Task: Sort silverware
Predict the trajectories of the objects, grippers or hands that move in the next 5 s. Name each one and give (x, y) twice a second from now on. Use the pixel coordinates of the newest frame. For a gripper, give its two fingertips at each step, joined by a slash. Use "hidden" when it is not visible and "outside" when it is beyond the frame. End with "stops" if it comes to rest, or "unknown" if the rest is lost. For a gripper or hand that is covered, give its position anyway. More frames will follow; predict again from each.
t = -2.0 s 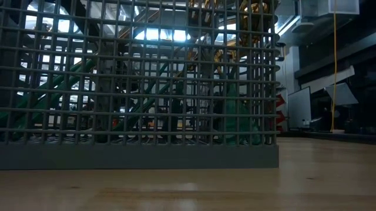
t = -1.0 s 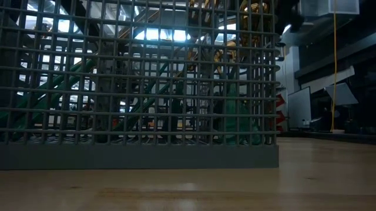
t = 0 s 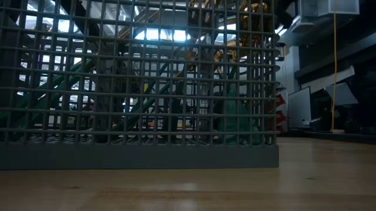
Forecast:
robot's left gripper: (120, 125)/(119, 125) (126, 119)/(126, 119) (130, 119)/(130, 118) (137, 117)/(137, 116) (146, 114)/(146, 113) (148, 113)/(148, 112) stops
robot's right gripper: (240, 52)/(240, 51) (233, 62)/(232, 60) (208, 78)/(206, 76) (182, 90)/(179, 83) (177, 96)/(175, 88) (173, 94)/(170, 86) (177, 98)/(173, 91) (177, 103)/(174, 96) (177, 102)/(173, 96) (175, 100)/(175, 98) (176, 100)/(175, 99)

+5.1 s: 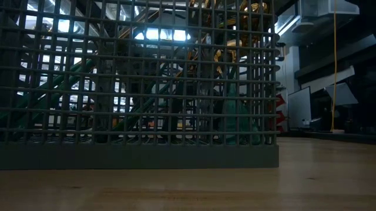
robot's left gripper: (152, 110)/(151, 109) (152, 105)/(152, 104) (154, 106)/(152, 102) (152, 84)/(150, 80) (138, 53)/(136, 48) (132, 59)/(131, 54) (138, 67)/(136, 61) (154, 53)/(151, 47) (168, 29)/(167, 24) outside outside
robot's right gripper: (176, 99)/(176, 99) (178, 96)/(177, 95) (177, 95)/(177, 95) (176, 88)/(176, 87) (174, 64)/(175, 64) (194, 40)/(195, 40) (225, 35)/(226, 35) (228, 37)/(228, 37) (220, 10)/(220, 11) outside outside

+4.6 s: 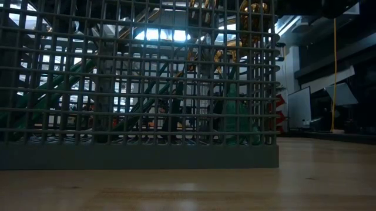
gold utensil with green handle: hidden hidden hidden hidden hidden hidden hidden hidden hidden (64, 19) (59, 57)
robot's right gripper: outside outside outside outside outside outside/(219, 0) outside/(219, 2) (234, 4)/(231, 11) (253, 24)/(247, 34) (258, 53)/(250, 63) (251, 47)/(243, 58)

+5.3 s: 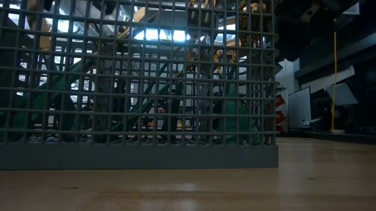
gray mesh cutlery basket: (132, 81) (132, 81) (82, 83) (34, 89) (25, 88) stops
robot's left gripper: outside outside outside outside outside outside (88, 16)/(86, 13) (92, 41)/(90, 40) (98, 49)/(96, 48) stops
robot's right gripper: (255, 54)/(247, 65) (248, 92)/(240, 98) (190, 93)/(186, 102) (88, 74)/(91, 91) (73, 59)/(79, 77) outside (250, 6)/(245, 13) (289, 35)/(283, 41) (296, 42)/(292, 47) (290, 55)/(287, 58) (287, 80)/(286, 80)

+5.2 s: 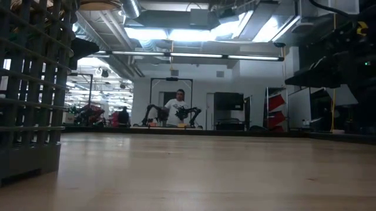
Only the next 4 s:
robot's right gripper: (287, 80)/(286, 80) (288, 75)/(286, 76) (291, 53)/(290, 57) (289, 55)/(289, 58) stops

